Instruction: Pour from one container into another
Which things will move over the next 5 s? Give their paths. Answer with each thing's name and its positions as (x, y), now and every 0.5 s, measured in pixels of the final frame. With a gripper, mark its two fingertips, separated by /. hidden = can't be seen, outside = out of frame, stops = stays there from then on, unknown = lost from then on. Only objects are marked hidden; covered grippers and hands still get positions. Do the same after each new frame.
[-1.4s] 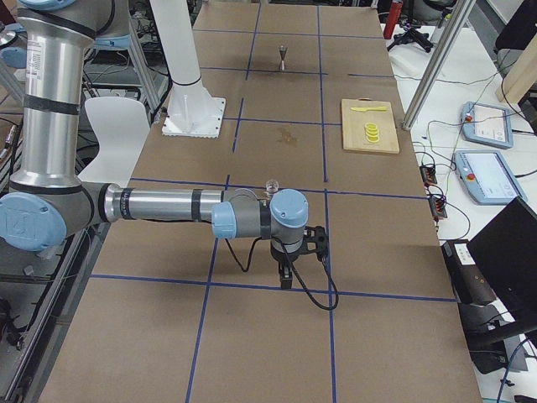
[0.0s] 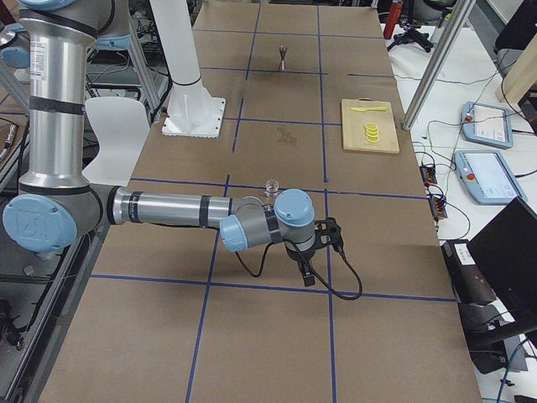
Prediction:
robot's left gripper: outside outside (311, 1)/(308, 8) (304, 11)/(303, 19) (298, 23)/(298, 33) (292, 37)/(291, 46) (288, 44)/(287, 52) (286, 50)/(284, 58) (285, 53)/(283, 62) (284, 56)/(282, 64) (284, 57)/(282, 64)

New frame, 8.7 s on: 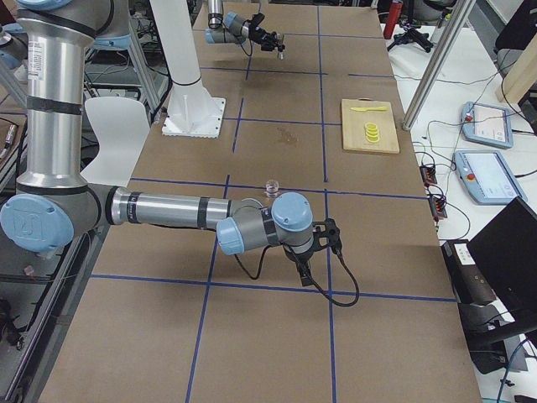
steel jigger: (280, 47) (290, 51) (299, 55) (304, 61) (297, 72) (295, 76) stops
robot's left gripper: (283, 51)/(281, 54) (289, 52)/(286, 54) (302, 57)/(298, 59) (305, 69)/(301, 70) (298, 81)/(293, 81) (296, 85)/(291, 86) stops
robot's right gripper: (299, 251)/(306, 279) (300, 251)/(306, 279) (300, 251)/(307, 279) (301, 250)/(307, 278) (303, 247)/(308, 276) (310, 221)/(312, 249) (305, 177)/(304, 202) (298, 153)/(293, 174) (293, 154)/(288, 173) (286, 160)/(281, 178) (285, 168)/(282, 186)

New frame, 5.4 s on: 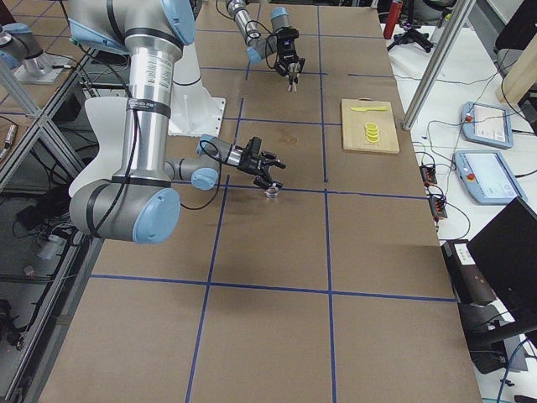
small clear glass cup: (272, 189) (272, 189) (272, 189) (272, 189) (272, 189) (272, 189) (272, 189) (272, 189) (273, 187) (276, 181) (279, 175)
robot's right gripper: (285, 169)/(282, 187) (283, 174)/(280, 191) (283, 177)/(281, 193) (282, 183)/(280, 199) (281, 185)/(278, 201) (280, 185)/(278, 201) (279, 185)/(277, 200) (278, 185)/(276, 199) (279, 188)/(278, 198) (280, 187)/(279, 196) (283, 178)/(282, 187)

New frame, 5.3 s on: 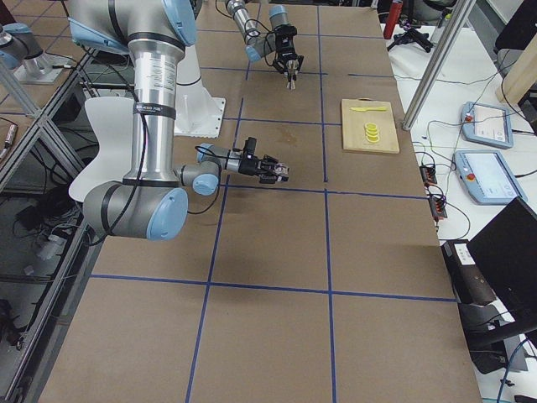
steel jigger: (291, 76) (291, 74) (291, 76) (291, 78) (292, 80) (293, 83) (291, 85) (289, 88) stops
small clear glass cup: (281, 172) (287, 158) (289, 146) (290, 133) (292, 118) (294, 103) (298, 99) (304, 100) (304, 94) (303, 86) (301, 81)
robot's left gripper: (293, 83)/(288, 84) (292, 82)/(288, 83) (292, 83)/(288, 84) (293, 88)/(289, 89) (294, 89)/(289, 90) (294, 90)/(290, 91) (294, 92)/(290, 93) (291, 97)/(286, 98) stops
robot's right gripper: (288, 173)/(287, 181) (295, 157)/(295, 164) (296, 144)/(297, 150) (295, 133)/(296, 138) (295, 121)/(297, 125) (299, 100)/(301, 102) (305, 98)/(308, 100) (308, 103)/(311, 105) (308, 99)/(312, 100) (308, 91)/(311, 91) (304, 85)/(308, 83)

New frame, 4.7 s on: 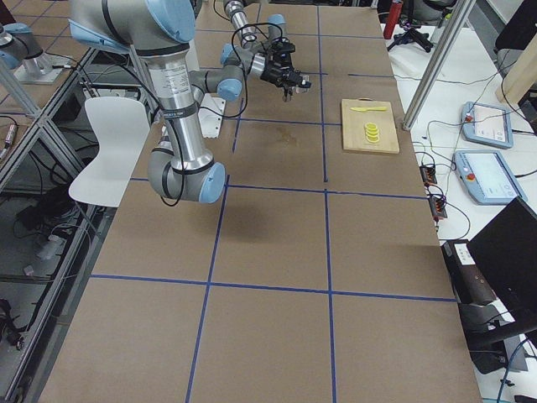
small clear glass cup: (303, 83) (300, 80) (296, 77) (294, 76) (294, 76) (295, 75) (295, 75) (295, 74) (295, 71) (294, 68) (292, 74)
robot's right gripper: (307, 89)/(310, 88) (302, 84)/(306, 82) (300, 82)/(304, 79) (298, 78)/(302, 73) (299, 79)/(302, 73) (299, 80)/(302, 74) (300, 80)/(303, 72) (300, 79)/(303, 71) (300, 79)/(303, 71) (298, 71)/(301, 67) (295, 64)/(297, 70)

